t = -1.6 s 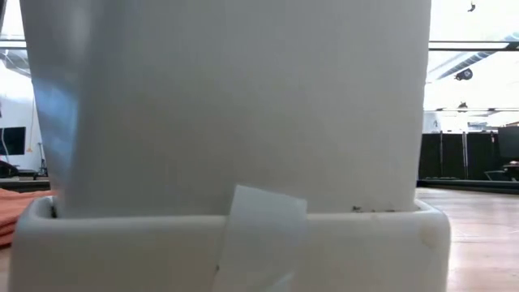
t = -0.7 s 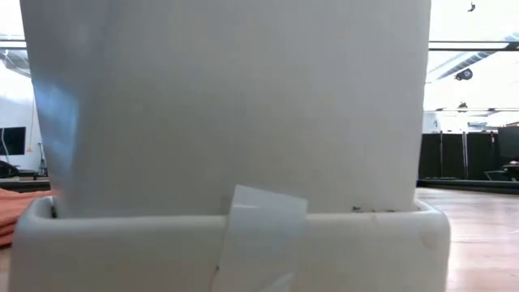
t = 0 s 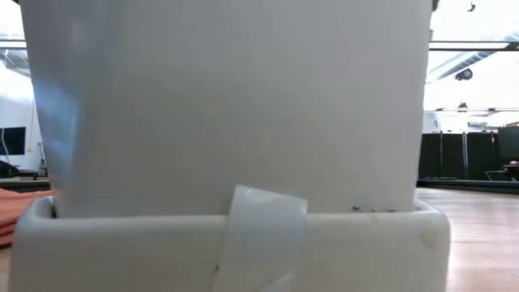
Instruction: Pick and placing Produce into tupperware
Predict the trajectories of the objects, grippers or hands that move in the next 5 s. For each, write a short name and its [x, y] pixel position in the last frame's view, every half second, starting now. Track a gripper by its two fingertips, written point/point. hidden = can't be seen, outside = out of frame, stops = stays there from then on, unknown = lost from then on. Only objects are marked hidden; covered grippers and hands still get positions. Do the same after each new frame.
right gripper: [341, 89]/[381, 101] [354, 150]/[394, 162] [351, 184]/[392, 197] [335, 183]/[374, 193] [328, 178]/[365, 187] outside outside outside outside outside outside

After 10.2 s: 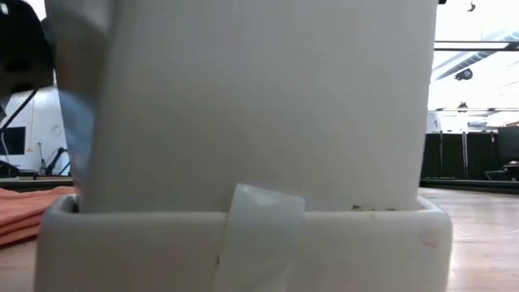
white ceramic planter: [246, 144] [259, 144] stops
left gripper: outside outside outside outside outside outside outside outside [130, 130]/[166, 118] [132, 141]/[169, 130] [136, 159]/[173, 150]

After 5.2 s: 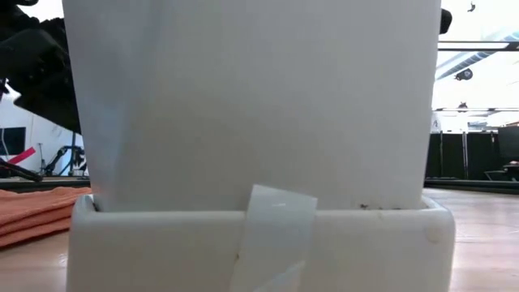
left gripper: [138, 166]/[174, 158] [142, 199]/[178, 187] [151, 206]/[177, 195] [154, 203]/[170, 195] [154, 198]/[170, 190] [149, 160]/[165, 152] [142, 109]/[158, 101] [142, 89]/[158, 81] outside outside outside

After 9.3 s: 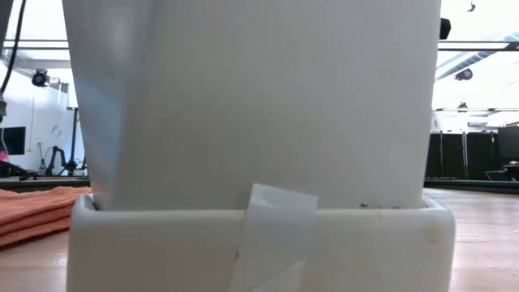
left gripper: outside outside outside outside [142, 97]/[178, 85] [138, 114]/[174, 101] [141, 127]/[178, 115] [129, 146]/[165, 134] [116, 170]/[156, 157] [120, 181]/[159, 171] [136, 187]/[170, 178]
right gripper: outside outside outside [369, 131]/[401, 136] [349, 178]/[381, 187] [316, 182]/[349, 191] [316, 176]/[345, 184] [336, 165]/[358, 170] [354, 159]/[374, 163] [371, 156]/[391, 160] [381, 154]/[401, 158]

